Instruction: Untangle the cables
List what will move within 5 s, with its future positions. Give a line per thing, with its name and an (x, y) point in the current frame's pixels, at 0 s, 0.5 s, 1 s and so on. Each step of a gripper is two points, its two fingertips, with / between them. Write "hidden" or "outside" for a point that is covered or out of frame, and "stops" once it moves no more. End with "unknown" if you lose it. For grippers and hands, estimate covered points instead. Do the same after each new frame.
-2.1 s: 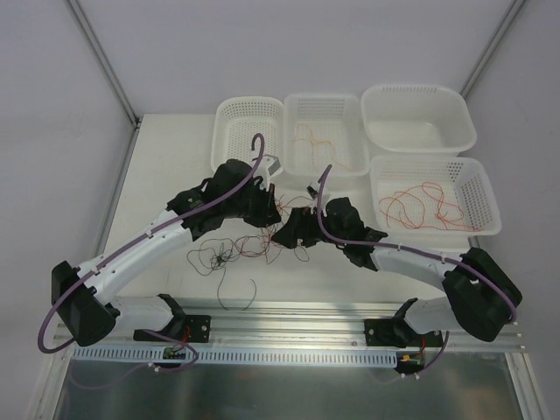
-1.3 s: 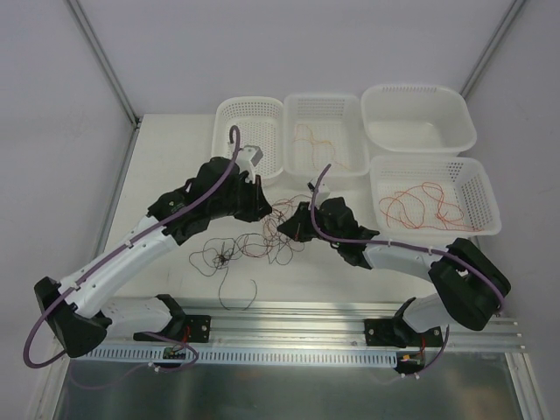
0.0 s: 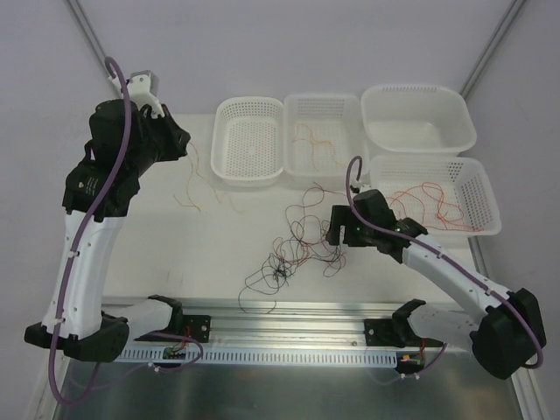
thin orange cable: (200, 184) (236, 147) (310, 121) (314, 135) (319, 147) (327, 157) stops
long red cable: (311, 228) (311, 228) (311, 228) (311, 228) (311, 228) (311, 228) (311, 228) (311, 228) (307, 226) (292, 210) (262, 186)
short red cable: (313, 243) (313, 243) (313, 243) (313, 243) (313, 243) (313, 243) (313, 243) (313, 243) (308, 241) (293, 224) (272, 197)
robot's left gripper: (187, 134)/(188, 134) (244, 95)/(245, 95) (296, 54)/(297, 54) (317, 65)/(318, 66) (314, 110)/(336, 113) (283, 126)/(309, 130) (266, 237)/(292, 242) (276, 223)/(302, 225) (300, 221)/(304, 222) (290, 192)/(291, 192) (227, 166)/(228, 166)
robot's right gripper: (328, 237)/(352, 238) (339, 225)/(368, 220) (347, 225)/(377, 219) (346, 231)/(376, 225) (347, 236)/(376, 230) (341, 239)/(371, 234) (326, 230)/(354, 224) (324, 228)/(351, 229) (321, 236)/(346, 239) (322, 243)/(333, 245) (338, 247)/(338, 247)

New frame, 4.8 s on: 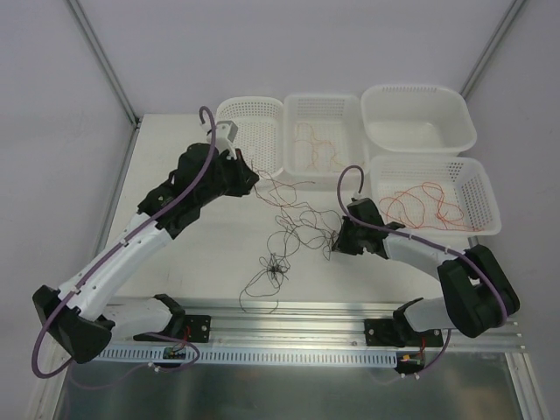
tangled black cable: (291, 251) (291, 250) (296, 252) (295, 254) (294, 255) (291, 255) (292, 256) (298, 259) (300, 259) stops
long red cable: (278, 188) (230, 180) (201, 204) (214, 211) (226, 218) (226, 218) (226, 215) (224, 206) (201, 191) (178, 176) (180, 170)
short red cable: (285, 201) (245, 189) (216, 220) (230, 230) (242, 239) (242, 239) (249, 237) (291, 216) (333, 214) (375, 213) (350, 216)
robot's left gripper: (257, 176)/(258, 176) (174, 163)/(176, 162) (182, 179)/(183, 179) (202, 201)/(203, 201) (206, 202)/(207, 201) (207, 204)/(208, 204) (201, 201)/(202, 201) (179, 191)/(181, 191) (148, 182)/(149, 182) (109, 179)/(110, 178) (130, 167)/(131, 167)
robot's right gripper: (333, 248)/(333, 248) (340, 224)/(340, 224) (355, 232)/(362, 233) (302, 230)/(321, 218) (261, 237)/(277, 224) (246, 251)/(264, 242) (265, 249)/(265, 249) (335, 226)/(335, 226) (381, 203)/(381, 203) (391, 207)/(391, 207) (368, 218)/(368, 218)

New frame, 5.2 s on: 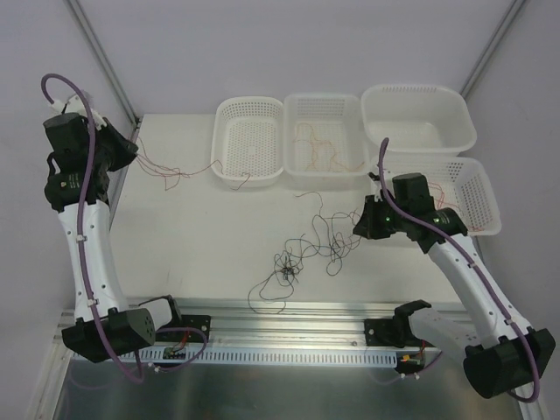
long red cable: (182, 169) (207, 138) (246, 137) (252, 152) (252, 152) (252, 152) (252, 152) (252, 152) (252, 146) stops
short red cable: (338, 218) (332, 224) (339, 223) (343, 223) (351, 223) (357, 224) (360, 225) (361, 226) (362, 225) (361, 220) (344, 206)
robot's left gripper: (135, 145)/(136, 145) (173, 82)/(174, 82) (218, 89)/(219, 89) (219, 127)/(245, 123) (228, 170)/(252, 168) (231, 193)/(247, 190) (243, 187)/(249, 186) (246, 191)/(247, 190) (245, 140)/(246, 140) (243, 147)/(250, 146) (225, 136)/(253, 136)
robot's right gripper: (355, 230)/(355, 230) (346, 237)/(346, 237) (356, 228)/(356, 228) (362, 223)/(362, 223) (368, 224)/(368, 224) (374, 226)/(374, 226) (376, 228)/(376, 228) (376, 229)/(376, 229) (378, 229)/(378, 229) (378, 223)/(378, 223) (360, 199)/(360, 199)

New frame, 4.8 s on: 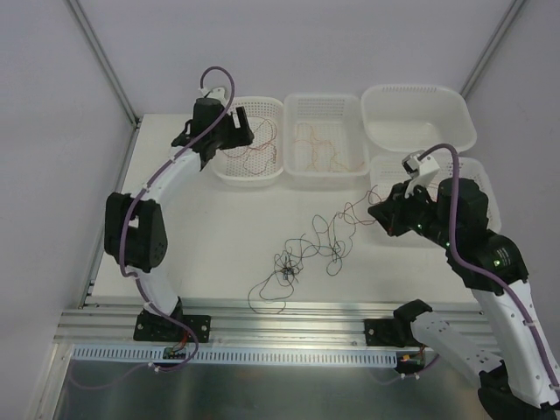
short red cable: (356, 212) (319, 193) (295, 200) (285, 209) (281, 203) (268, 154) (252, 93) (258, 138) stops
robot's left gripper: (230, 139)/(253, 135) (239, 152)/(264, 160) (267, 183)/(284, 200) (280, 198)/(291, 214) (286, 209)/(287, 210) (269, 162)/(270, 163) (245, 72)/(246, 72) (237, 119)/(260, 117) (230, 156)/(256, 154) (259, 248)/(281, 249) (275, 261)/(276, 261)
robot's right gripper: (370, 208)/(370, 208) (340, 189)/(340, 189) (306, 195)/(306, 195) (296, 203)/(296, 203) (296, 197)/(296, 197) (308, 209)/(325, 192) (331, 232)/(354, 214) (334, 236)/(359, 220) (327, 243)/(352, 231) (308, 253)/(332, 244) (316, 256)/(340, 250)

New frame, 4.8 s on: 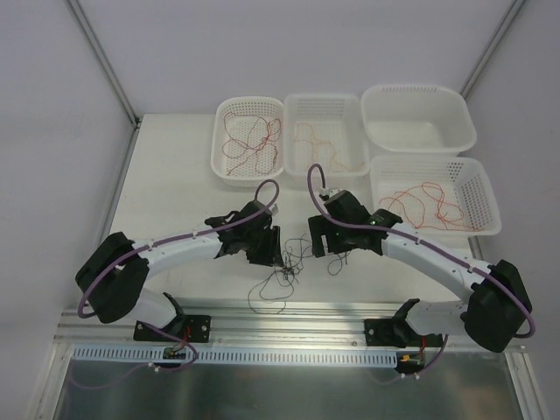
tangled black cable: (303, 259) (292, 255) (281, 251) (278, 251) (277, 249) (281, 238) (286, 222) (290, 207) (289, 209) (278, 236) (276, 241)
robot's left gripper: (273, 263)/(282, 263) (262, 227)/(263, 227) (262, 230)/(263, 230) (259, 236)/(260, 236) (255, 235)/(256, 235) (222, 234)/(223, 233) (201, 231)/(202, 231) (150, 201)/(151, 200) (160, 205)/(164, 203) (209, 223)/(234, 220) (264, 222)/(288, 228)
robot's right gripper: (314, 251)/(338, 245) (315, 255)/(336, 250) (277, 241)/(290, 234) (261, 251)/(269, 246) (263, 255)/(263, 255) (294, 226)/(294, 226) (360, 184)/(360, 184) (414, 131)/(414, 131) (342, 181)/(342, 181) (342, 227)/(355, 227) (334, 224)/(349, 223)

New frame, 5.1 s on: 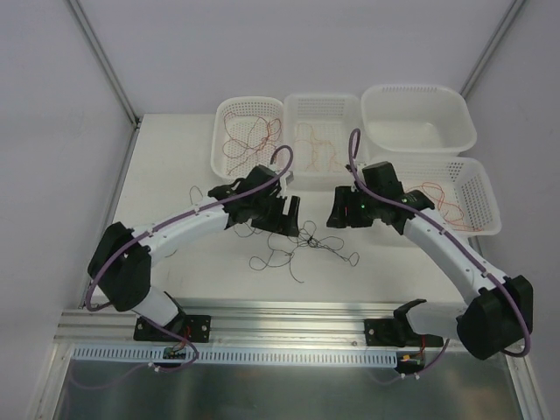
tangled black cable: (276, 241) (276, 241) (278, 240) (279, 238) (279, 237) (281, 237) (281, 237) (281, 238) (276, 235) (279, 227) (310, 230)
robot's left gripper: (275, 228)/(298, 233) (297, 231)/(314, 235) (305, 239)/(314, 242) (309, 239)/(310, 239) (309, 240)/(310, 240) (310, 240)/(311, 240) (309, 241)/(310, 241) (309, 241)/(309, 241) (284, 232)/(285, 231) (241, 229)/(242, 228) (185, 225)/(186, 224)
robot's right gripper: (328, 224)/(342, 223) (324, 238)/(334, 240) (322, 238)/(330, 240) (320, 240)/(328, 242) (319, 234)/(324, 236) (316, 234)/(319, 236) (317, 228)/(320, 231) (318, 230)/(318, 231) (337, 217)/(337, 217) (377, 193)/(377, 193) (418, 160)/(418, 160)

